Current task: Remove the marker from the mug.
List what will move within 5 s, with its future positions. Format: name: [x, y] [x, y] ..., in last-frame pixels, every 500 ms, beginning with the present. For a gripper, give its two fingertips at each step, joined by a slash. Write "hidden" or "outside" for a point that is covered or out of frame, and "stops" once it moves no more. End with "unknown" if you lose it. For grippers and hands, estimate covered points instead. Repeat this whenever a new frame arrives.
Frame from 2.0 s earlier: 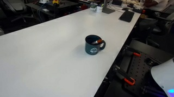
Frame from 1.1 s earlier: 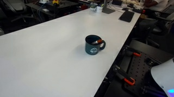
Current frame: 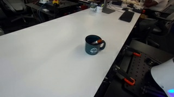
gripper: [114, 1]/outside [114, 3]/outside [111, 9]/[106, 5] [105, 11]/[100, 8] [106, 16]/[100, 13] [106, 22]/[100, 22] [106, 25]/[100, 25] [101, 27]/[94, 27] [100, 27]/[93, 28] [100, 32]/[93, 34] [100, 33]/[94, 35]

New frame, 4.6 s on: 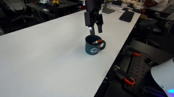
white marker with orange cap: [95, 43] [95, 43] [95, 43] [95, 43] [95, 43] [94, 43] [94, 42] [93, 39] [91, 22] [92, 10] [95, 10]
gripper: [100, 33]/[93, 35] [101, 33]/[94, 35] [102, 36]/[95, 38] [102, 37]/[96, 39] [103, 38]/[97, 40] [103, 41]/[99, 42] [102, 42]/[101, 42] [102, 40]/[101, 41] [101, 19]/[100, 19] [102, 3]/[101, 2] [105, 7]/[104, 7]

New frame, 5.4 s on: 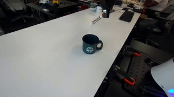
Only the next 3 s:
white marker with orange cap: [98, 19] [99, 27] [102, 32] stops
gripper: [107, 18]/[105, 18] [106, 27]/[105, 27] [109, 31]/[107, 31] stops

